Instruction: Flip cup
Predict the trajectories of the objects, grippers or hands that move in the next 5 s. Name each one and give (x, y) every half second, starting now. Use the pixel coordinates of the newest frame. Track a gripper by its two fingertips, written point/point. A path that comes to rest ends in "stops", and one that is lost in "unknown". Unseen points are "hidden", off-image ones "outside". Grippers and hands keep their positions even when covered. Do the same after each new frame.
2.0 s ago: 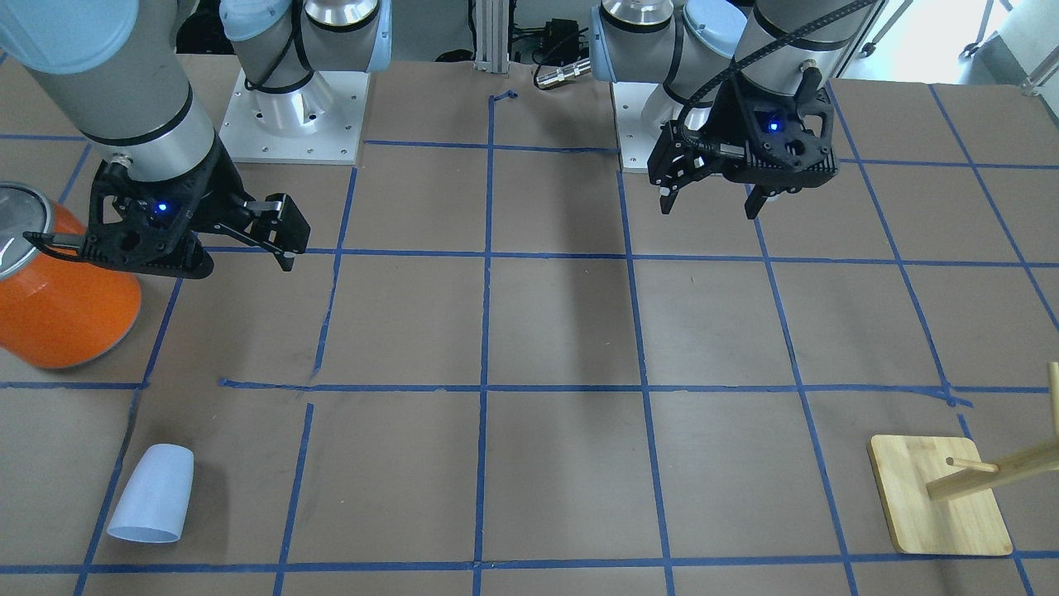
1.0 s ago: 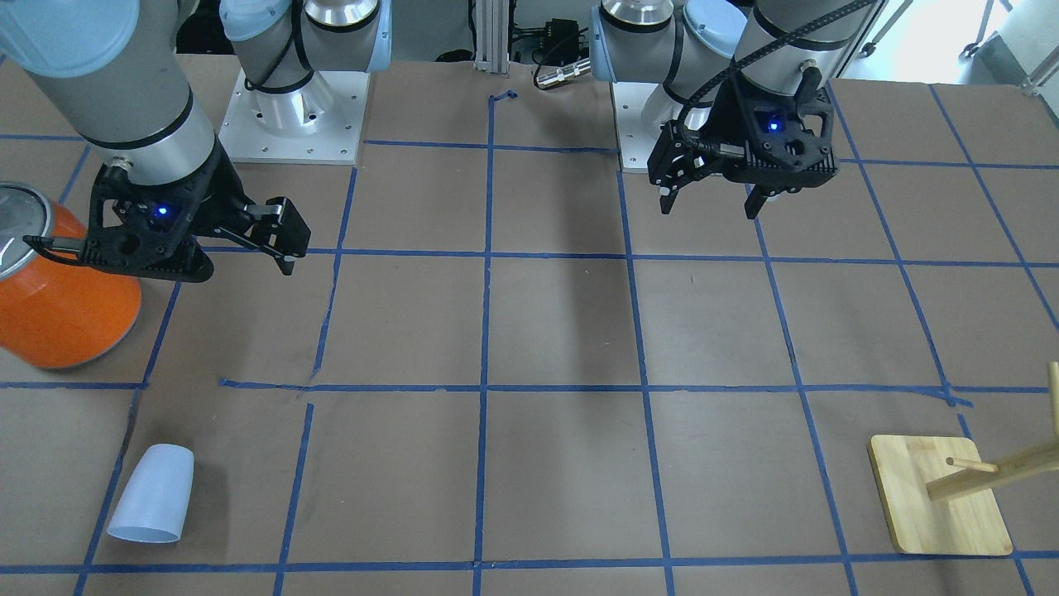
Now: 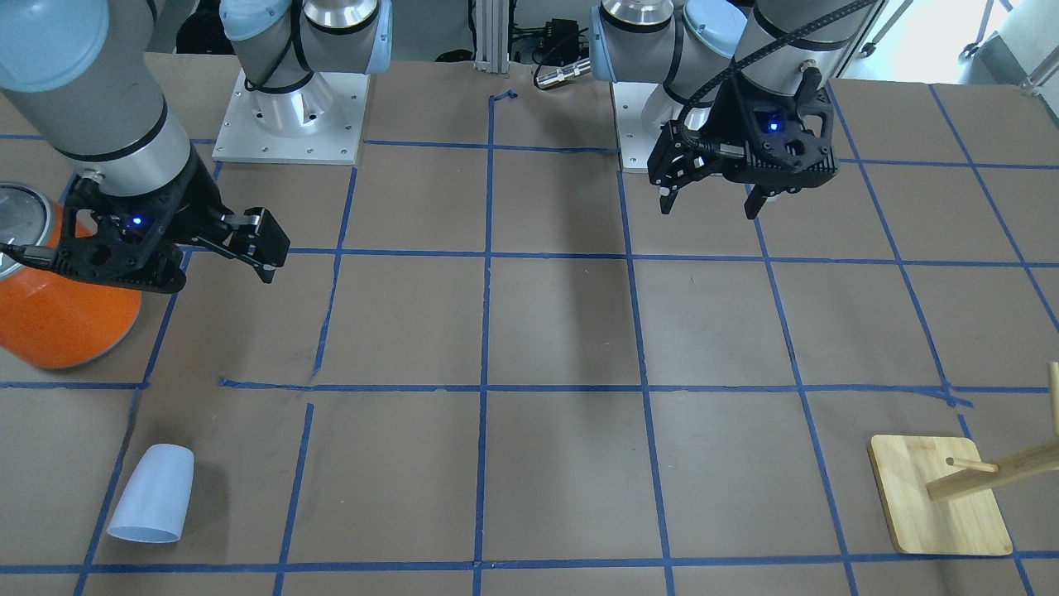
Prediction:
light blue cup: (152, 493) (152, 493) (152, 493) (152, 493) (152, 493) (181, 498) (239, 508) (324, 504) (475, 462) (514, 444) (530, 436)
robot's right gripper: (249, 285)/(163, 274) (180, 397)/(88, 402) (185, 492)/(99, 506) (184, 505)/(109, 509) (190, 512)/(118, 514) (179, 530)/(116, 531) (270, 525)/(201, 545) (424, 486)/(371, 525) (498, 448)/(483, 501) (534, 422)/(542, 470) (550, 410)/(563, 456)

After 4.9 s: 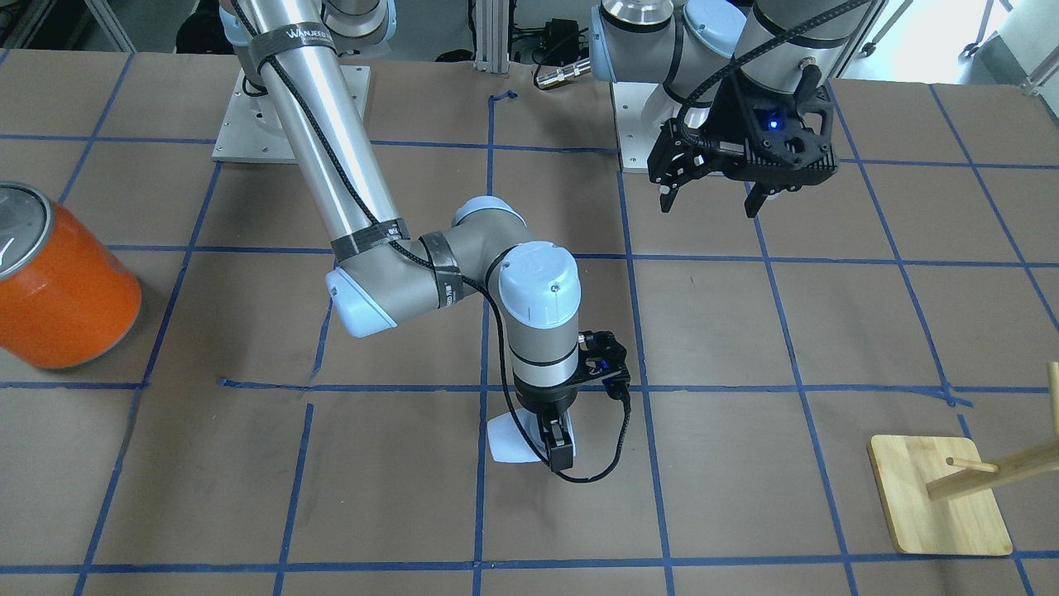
light blue cup: (529, 437) (534, 429) (539, 421) (541, 418) (541, 420) (541, 418) (541, 415) (541, 412) (529, 408) (511, 404) (512, 411)
robot's left gripper: (743, 213)/(666, 210) (749, 215)/(671, 211) (784, 221)/(705, 219) (799, 224)/(718, 219) (779, 258)/(710, 245) (786, 327)/(728, 318) (714, 375)/(671, 361) (648, 412)/(616, 394) (580, 414)/(553, 395) (538, 409)/(524, 398) (518, 403)/(517, 403)
robot's right gripper: (546, 413)/(558, 459) (559, 403)/(572, 448) (556, 396)/(567, 440) (551, 385)/(564, 438) (553, 378)/(564, 432) (514, 378)/(501, 438) (360, 372)/(291, 420) (275, 303)/(185, 322) (272, 252)/(182, 255) (263, 263)/(173, 261) (260, 263)/(171, 259)

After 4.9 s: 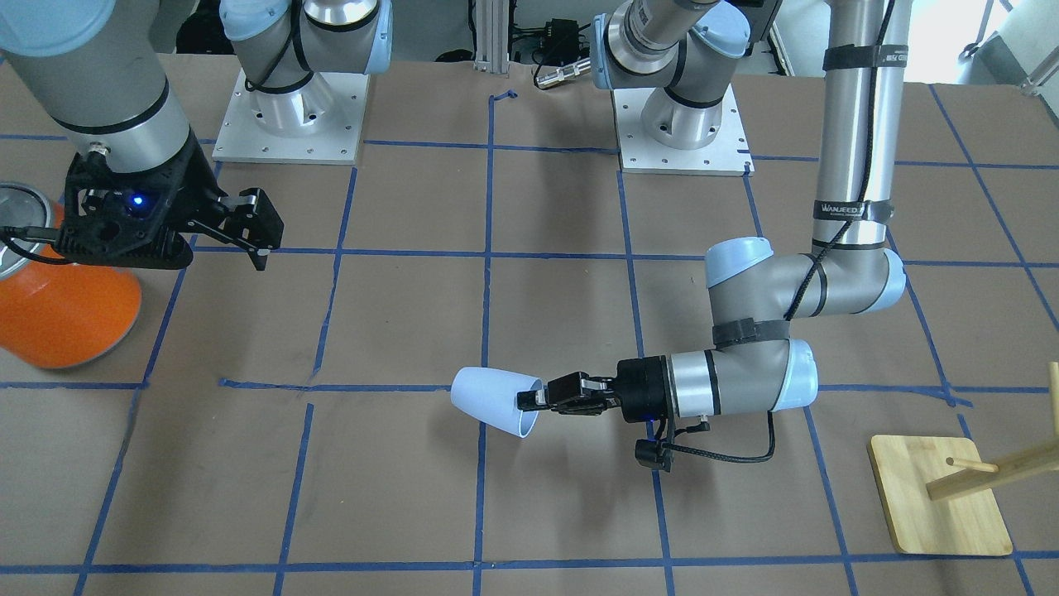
light blue cup: (496, 401) (585, 461) (662, 499) (713, 491) (761, 483) (759, 474) (756, 464) stops
robot's left gripper: (518, 403)/(517, 403) (559, 445)/(557, 445) (664, 496)/(661, 496) (738, 483)/(735, 482) (735, 471)/(732, 470) (758, 474)/(716, 456) (763, 414)/(687, 383) (743, 266)/(661, 239) (724, 200)/(642, 180) (775, 190)/(690, 179) (783, 188)/(700, 184)
robot's right gripper: (261, 263)/(172, 259) (259, 264)/(170, 260) (261, 260)/(172, 256) (262, 250)/(171, 246) (255, 246)/(164, 241) (270, 228)/(179, 226) (277, 224)/(188, 223) (277, 224)/(187, 223) (275, 225)/(185, 223) (275, 225)/(186, 223) (268, 222)/(178, 218)

